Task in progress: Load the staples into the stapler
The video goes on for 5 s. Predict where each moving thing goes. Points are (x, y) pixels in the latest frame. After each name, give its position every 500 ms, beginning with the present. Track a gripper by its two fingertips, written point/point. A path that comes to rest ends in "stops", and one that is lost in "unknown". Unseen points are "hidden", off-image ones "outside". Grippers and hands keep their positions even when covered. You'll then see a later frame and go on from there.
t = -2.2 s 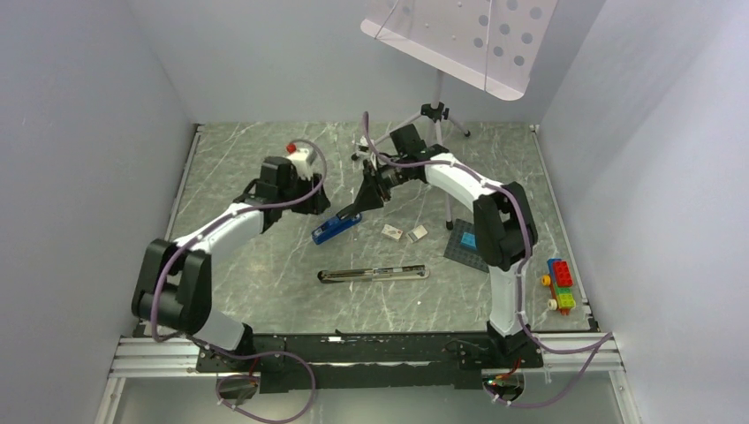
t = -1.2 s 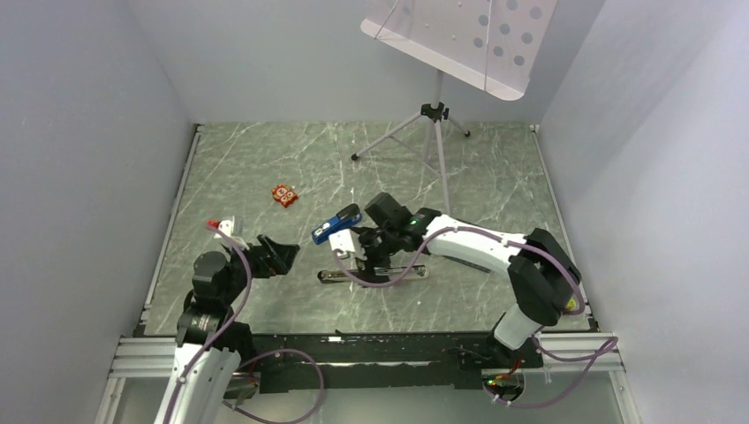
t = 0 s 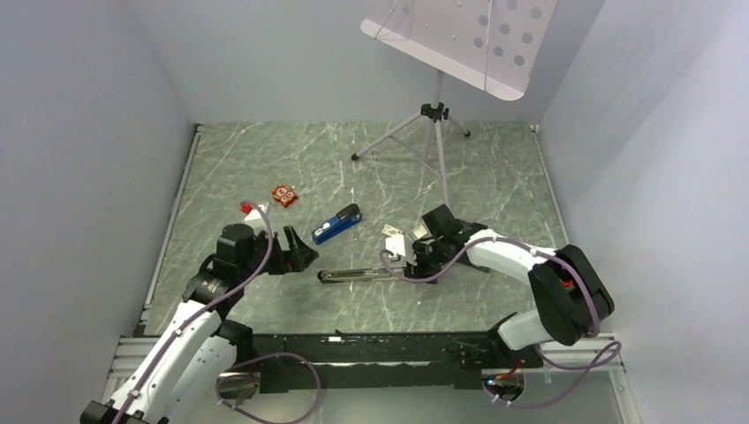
beige and black stapler: (373, 274) (373, 274) (373, 269) (375, 268) (376, 266) (378, 265) (389, 259) (399, 258) stops
robot's left gripper: (291, 255)/(317, 253) (303, 233)/(319, 265) (321, 258)/(326, 290) (327, 261)/(329, 283) (330, 271)/(331, 276) (335, 257)/(336, 266) (366, 243)/(367, 252) (393, 238)/(394, 247) stops
robot's right gripper: (413, 281)/(411, 266) (412, 272)/(411, 267) (415, 269)/(414, 264) (416, 269)/(415, 264) (416, 270)/(415, 266) (416, 269)/(416, 264) (419, 268)/(419, 263) (418, 268)/(418, 264) (420, 271)/(420, 262) (421, 272)/(422, 259) (427, 269)/(428, 257)

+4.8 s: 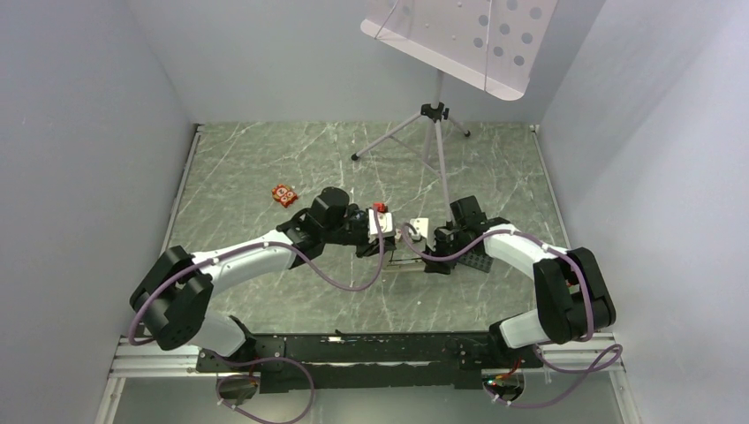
robot's left gripper: (395, 237)/(396, 246) (399, 236)/(400, 245) (406, 235)/(406, 244) (411, 236)/(411, 245) (412, 236)/(413, 244) (408, 233)/(410, 245) (402, 227)/(405, 245) (395, 225)/(402, 258) (389, 214)/(402, 245) stops

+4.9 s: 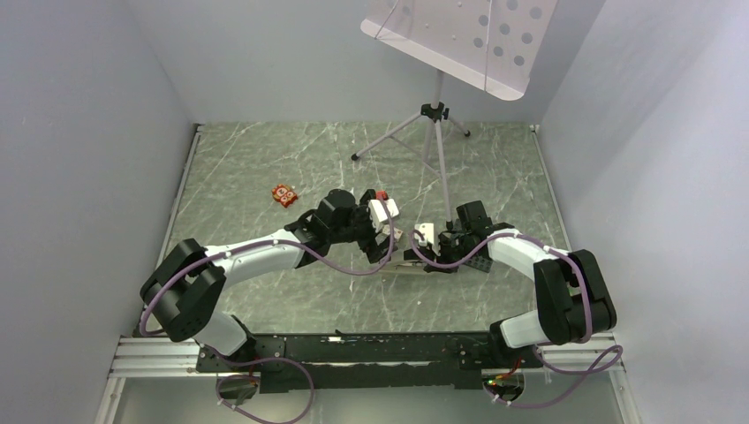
robot's left gripper: (385, 216)/(397, 247) (381, 213)/(395, 242) (395, 223)/(402, 256) (400, 235)/(403, 267) (405, 244)/(406, 270) (406, 246)/(408, 269) (403, 248)/(405, 258) (407, 254)/(408, 258) (408, 255)/(410, 259) (404, 235)/(409, 248) (389, 219)/(398, 252)
robot's right gripper: (426, 269)/(426, 264) (426, 269)/(426, 264) (426, 269)/(426, 264) (426, 270)/(426, 264) (427, 273)/(428, 264) (431, 274)/(432, 259) (432, 275)/(434, 259) (433, 275)/(436, 260) (428, 263)/(431, 251) (429, 265)/(432, 253) (430, 262)/(436, 237)

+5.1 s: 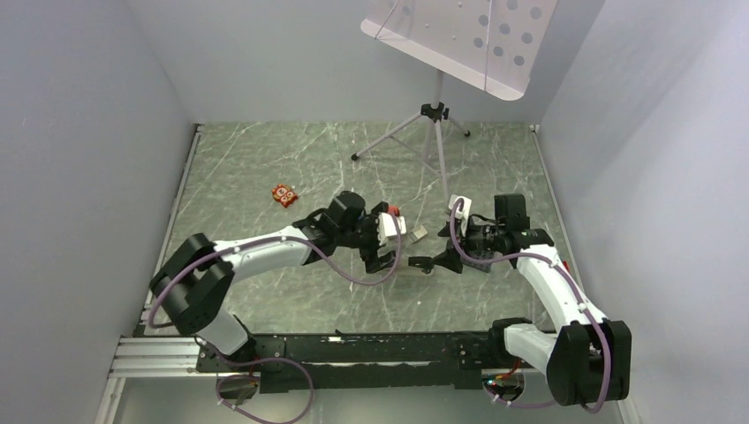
beige and black stapler: (406, 265) (406, 265) (393, 259) (379, 253) (356, 249) stops
robot's left gripper: (391, 231)/(396, 263) (400, 244)/(401, 267) (392, 264)/(394, 273) (366, 260)/(370, 267) (338, 255)/(350, 262) (324, 233)/(354, 246) (285, 212)/(318, 214) (266, 212)/(301, 209) (261, 208)/(296, 206) (257, 209)/(293, 209) (254, 209)/(291, 210)
robot's right gripper: (431, 260)/(438, 235) (432, 258)/(440, 234) (432, 259)/(440, 235) (433, 259)/(440, 235) (433, 259)/(440, 235) (433, 254)/(441, 231) (436, 239)/(450, 219) (453, 216)/(480, 204) (463, 204)/(494, 201) (468, 199)/(500, 200) (474, 198)/(506, 204)

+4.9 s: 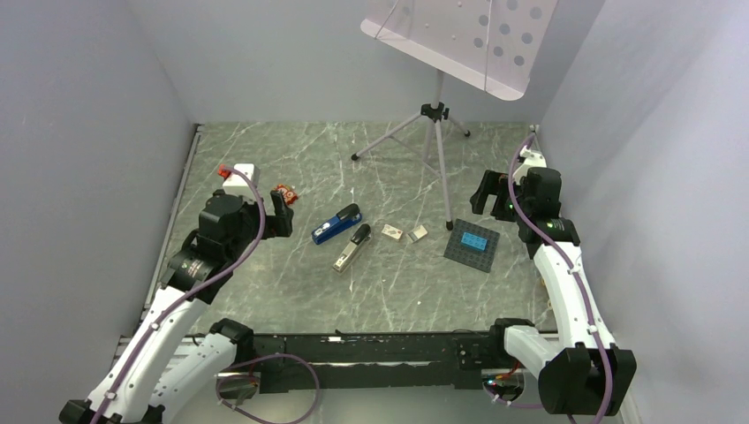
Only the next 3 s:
robot's left gripper: (254, 209)/(291, 210) (253, 209)/(290, 210) (281, 206)/(312, 216) (290, 212)/(318, 233) (297, 214)/(321, 241) (267, 205)/(301, 213) (259, 207)/(294, 209)
robot's right gripper: (473, 198)/(505, 204) (475, 198)/(507, 204) (449, 225)/(473, 208) (421, 250)/(427, 222) (418, 243)/(411, 213) (431, 222)/(456, 204) (454, 202)/(487, 199)

